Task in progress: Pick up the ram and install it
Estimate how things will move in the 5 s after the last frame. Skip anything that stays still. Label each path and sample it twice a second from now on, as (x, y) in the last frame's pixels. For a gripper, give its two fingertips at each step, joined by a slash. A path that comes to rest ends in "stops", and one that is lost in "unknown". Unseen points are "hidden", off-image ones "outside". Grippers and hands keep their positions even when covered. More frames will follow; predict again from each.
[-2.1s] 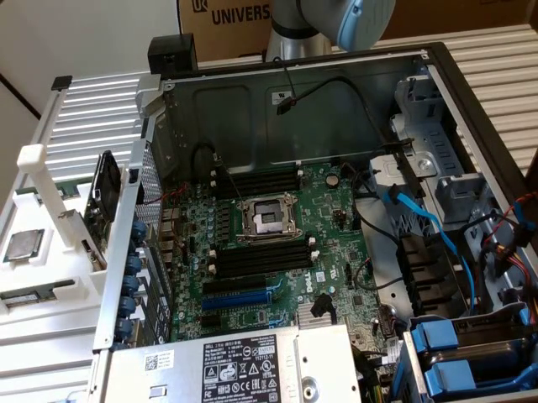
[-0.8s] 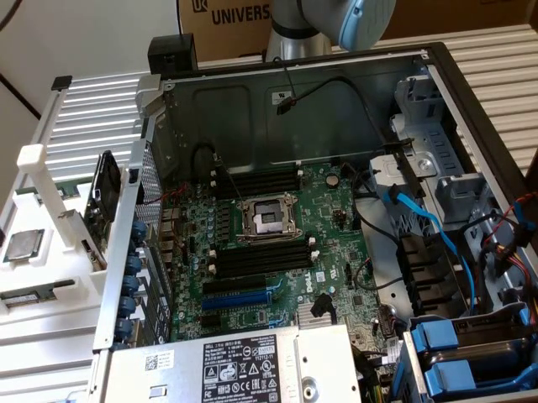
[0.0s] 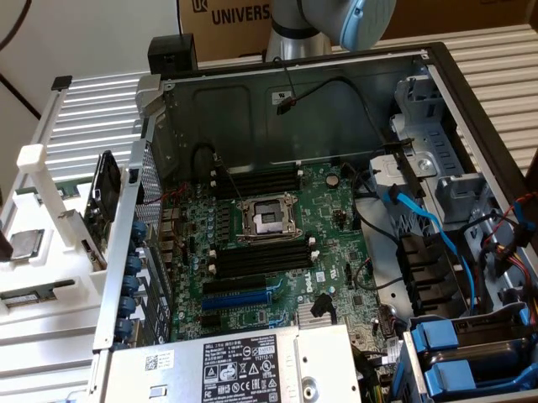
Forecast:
black robot gripper: (3, 261)/(5, 256) (7, 267)/(9, 262) (11, 274)/(13, 269) (15, 277)/(17, 272) (18, 281)/(21, 276) (22, 284)/(25, 279) (24, 286)/(26, 280) (23, 287)/(26, 279) (22, 292)/(27, 275) (22, 295)/(29, 274) (23, 297)/(31, 277)

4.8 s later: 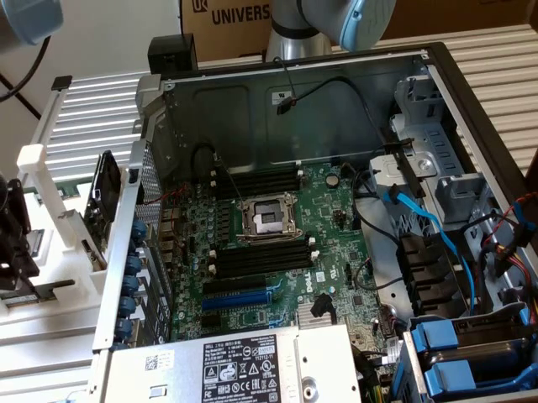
black robot gripper: (23, 296)/(30, 275) (25, 299)/(31, 278) (26, 300)/(33, 280) (27, 302)/(34, 282) (28, 303)/(34, 284) (29, 303)/(34, 285) (29, 302)/(34, 286) (29, 301)/(34, 288) (30, 298)/(33, 291) (30, 297)/(33, 292) (27, 293)/(29, 288)

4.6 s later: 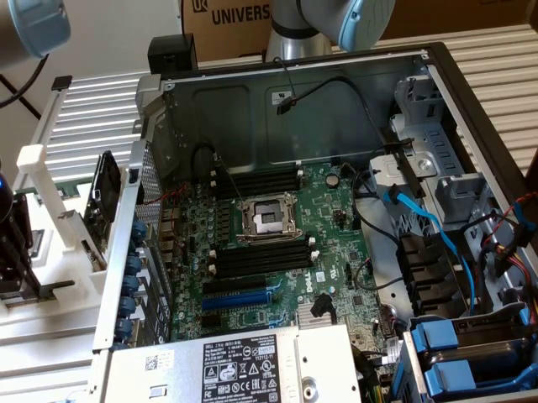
green RAM stick: (35, 293) (33, 288) (29, 279) (23, 266) (19, 249) (15, 232) (11, 215) (9, 196) (9, 175) (10, 154) (13, 141)
black robot gripper: (30, 297)/(33, 292) (26, 292)/(29, 287) (19, 283)/(22, 278) (10, 270)/(13, 265) outside outside outside outside outside outside outside

